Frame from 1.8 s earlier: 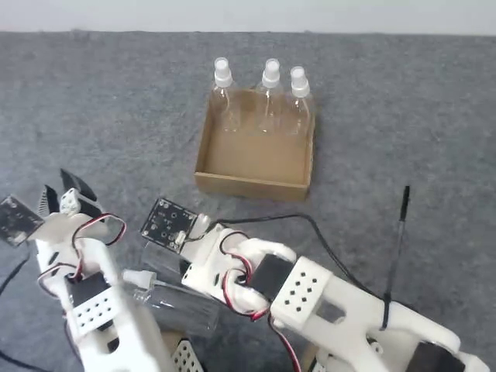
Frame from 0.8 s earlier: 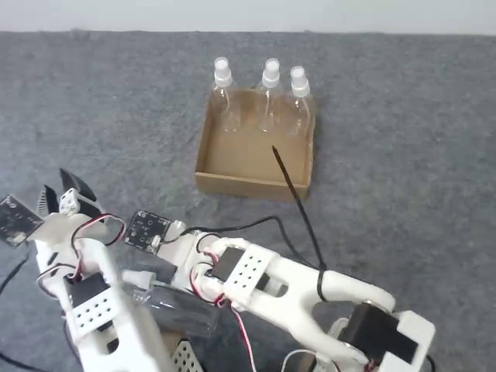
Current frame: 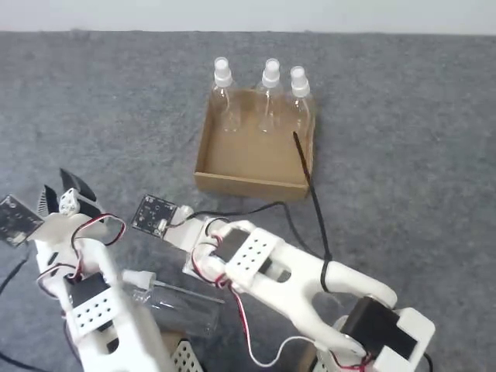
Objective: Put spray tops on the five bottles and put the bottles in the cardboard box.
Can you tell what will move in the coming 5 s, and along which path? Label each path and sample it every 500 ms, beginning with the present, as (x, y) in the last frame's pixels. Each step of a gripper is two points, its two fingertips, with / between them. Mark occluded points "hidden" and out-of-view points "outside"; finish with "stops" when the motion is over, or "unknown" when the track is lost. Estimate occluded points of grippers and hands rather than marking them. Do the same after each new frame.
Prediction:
clear plastic bottle: hidden hidden hidden (203, 230) (200, 204) (253, 168) (304, 151) (339, 168) (354, 184) (358, 197) (358, 210)
right gripper: (200, 271)/(214, 245) (211, 272)/(226, 247) (211, 263)/(226, 239) (210, 253)/(226, 229) (206, 229)/(226, 208) (248, 196)/(273, 180) (292, 180)/(320, 170) (321, 191)/(351, 190) (330, 201)/(359, 208) (332, 205)/(357, 223) (334, 214)/(354, 235)

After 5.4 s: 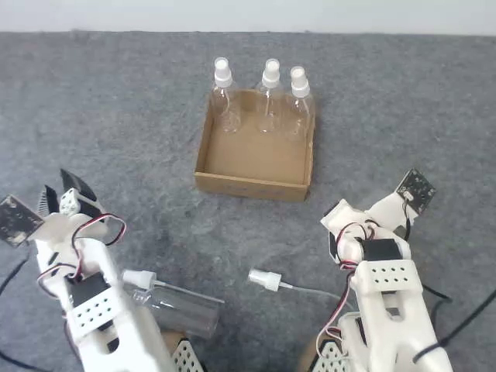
right gripper: (334, 219)/(353, 243) (333, 215)/(355, 241) (335, 216)/(362, 235) (337, 221)/(372, 226) (341, 230)/(373, 214) (346, 236)/(372, 206) (352, 239)/(370, 200) (356, 241)/(366, 197) (354, 243)/(357, 200) (350, 245)/(350, 206) (350, 249)/(352, 211)

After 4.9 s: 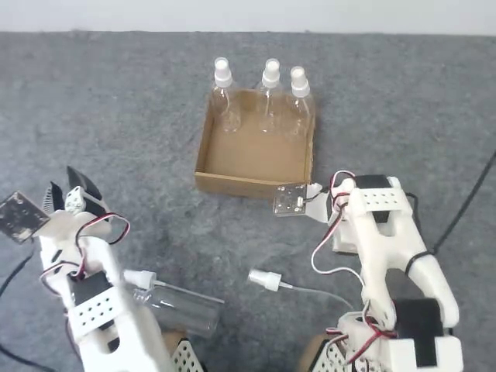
clear plastic bottle: hidden hidden hidden hidden hidden (371, 227) (373, 236) (374, 239) (377, 244) (374, 250) (351, 240)
right gripper: (350, 249)/(350, 211) (353, 250)/(360, 213) (350, 231)/(377, 206) (349, 226)/(379, 207) (348, 223)/(377, 202) (346, 228)/(372, 202) (343, 240)/(367, 213) (344, 245)/(366, 218) (343, 253)/(364, 226) (339, 246)/(362, 224) (320, 232)/(345, 213)

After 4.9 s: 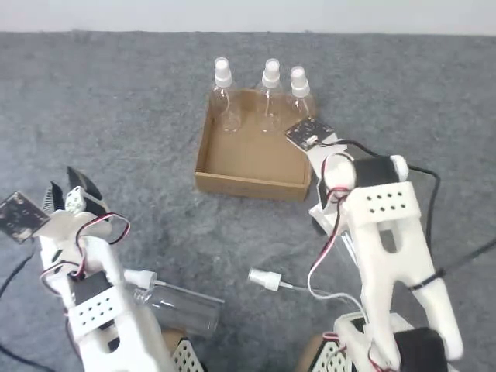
clear plastic bottle: (353, 241) (342, 237) (339, 228) (361, 224) (378, 218) (388, 207) (395, 200) stops
white spray top with curved tube: (287, 285) (287, 285) (287, 285) (287, 285) (287, 285) (287, 285) (287, 285) (286, 283) (285, 275) (282, 266) (272, 264)
left gripper: (51, 181)/(67, 166) (51, 181)/(67, 166) (57, 184)/(77, 168) (92, 188)/(122, 169) (159, 184)/(193, 182) (235, 224)/(258, 242) (255, 264)/(275, 288) (258, 267)/(276, 290) (255, 263)/(272, 283) (253, 259)/(266, 277) (246, 257)/(259, 274)
right gripper: (321, 232)/(346, 214) (315, 229)/(339, 212) (317, 216)/(344, 205) (345, 203)/(373, 202) (370, 196)/(396, 204) (383, 189)/(408, 201) (392, 182)/(414, 198) stops

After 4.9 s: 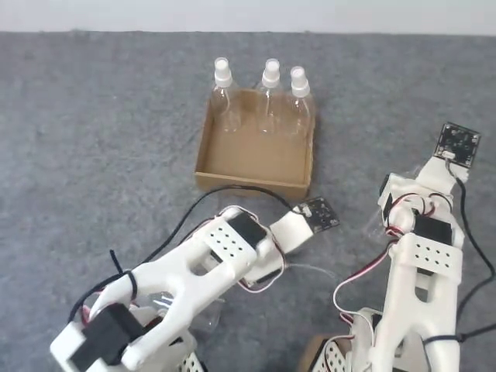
clear plastic bottle: (181, 306) (181, 306) (181, 306) (181, 306) (181, 306) (181, 306) (181, 306) (179, 307) (177, 307) (170, 305) (167, 305)
white spray top with curved tube: (274, 266) (265, 258) (263, 260) (263, 259) (265, 276) (263, 306) (263, 306) (251, 319) (243, 324) (227, 298) (220, 288)
white spray top with straight tube: (160, 284) (160, 284) (160, 284) (160, 284) (160, 284) (160, 284) (160, 284) (160, 284) (160, 282) (162, 274) (163, 270)
left gripper: (248, 258)/(260, 276) (239, 250)/(251, 267) (232, 248)/(249, 255) (230, 248)/(250, 247) (233, 250)/(254, 245) (235, 259)/(259, 256) (236, 279)/(260, 291) (235, 293)/(254, 312) (226, 295)/(246, 313) (199, 257)/(220, 273) (191, 236)/(215, 247)

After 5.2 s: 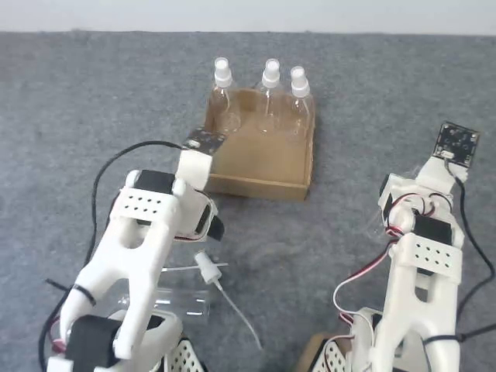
clear plastic bottle: (394, 202) (394, 202) (394, 202) (394, 202) (394, 202) (394, 202) (394, 202) (393, 203) (384, 206) (359, 215) (337, 222)
white spray top with curved tube: (220, 288) (220, 288) (212, 302) (212, 302) (219, 280) (226, 257) (233, 235) (236, 211) (219, 190) (203, 175) (195, 166)
left gripper: (193, 232)/(219, 240) (188, 255)/(216, 260) (209, 274)/(228, 277) (209, 275)/(227, 277) (216, 252)/(233, 253) (222, 228)/(240, 229) (229, 205)/(246, 205) (229, 180)/(247, 177) (201, 158)/(218, 150) (175, 145)/(190, 132) (158, 138)/(172, 122)
right gripper: (391, 184)/(412, 200) (391, 184)/(412, 200) (391, 184)/(412, 200) (391, 184)/(412, 200) (391, 184)/(412, 200) (391, 184)/(412, 200) (391, 184)/(412, 200) (389, 184)/(411, 199) (376, 185)/(400, 197) (346, 190)/(372, 193) (316, 202)/(343, 194)

